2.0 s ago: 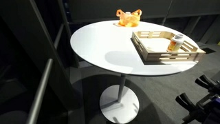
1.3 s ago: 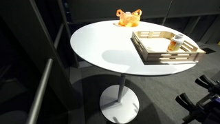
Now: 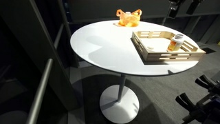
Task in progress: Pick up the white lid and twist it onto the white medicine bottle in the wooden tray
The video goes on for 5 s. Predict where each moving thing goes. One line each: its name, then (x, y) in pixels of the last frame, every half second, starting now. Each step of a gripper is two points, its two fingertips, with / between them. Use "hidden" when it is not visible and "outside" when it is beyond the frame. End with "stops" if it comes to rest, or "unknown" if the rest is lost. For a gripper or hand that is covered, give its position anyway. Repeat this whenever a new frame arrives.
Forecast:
gripper: (189, 14)/(173, 17) (172, 23)/(160, 27) (166, 25)/(155, 28) (161, 28)/(151, 31) (159, 35)/(150, 39) (158, 37)/(150, 42) (157, 42)/(150, 47) (155, 43)/(148, 47) stops

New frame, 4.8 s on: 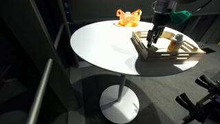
white lid: (151, 46) (151, 46) (151, 46) (152, 46) (152, 46) (152, 46) (152, 46) (153, 46) (153, 45) (154, 38) (159, 30)
gripper: (154, 43)/(148, 47) (153, 45)/(150, 48) (153, 46)/(150, 48) (151, 46)/(151, 46) (154, 43)/(150, 45) (157, 41)/(149, 46) (157, 44)/(150, 48) (154, 46)/(151, 49) (154, 45)/(151, 47) (154, 38)/(151, 40) (161, 30)/(157, 32)

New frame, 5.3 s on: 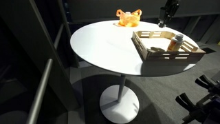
white lid: (162, 25) (171, 24) (178, 27) (181, 29) (182, 32) (181, 33) (181, 33) (180, 34) (180, 34) (180, 34) (183, 35)
gripper: (165, 25)/(161, 27) (174, 24)/(170, 26) (181, 28)/(177, 30) (187, 31)/(183, 33) (186, 33)/(182, 35) (185, 34)/(181, 35) (185, 34)/(181, 36) (184, 35)/(180, 37) (184, 35)/(180, 37) (184, 35)/(180, 37) (187, 36)/(181, 37)

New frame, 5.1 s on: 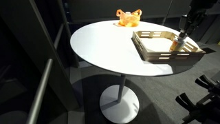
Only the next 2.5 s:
gripper: (188, 36)/(182, 38) (189, 37)/(182, 38) (190, 37)/(181, 38) (194, 39)/(177, 40) (193, 37)/(176, 38) (190, 31)/(176, 33)

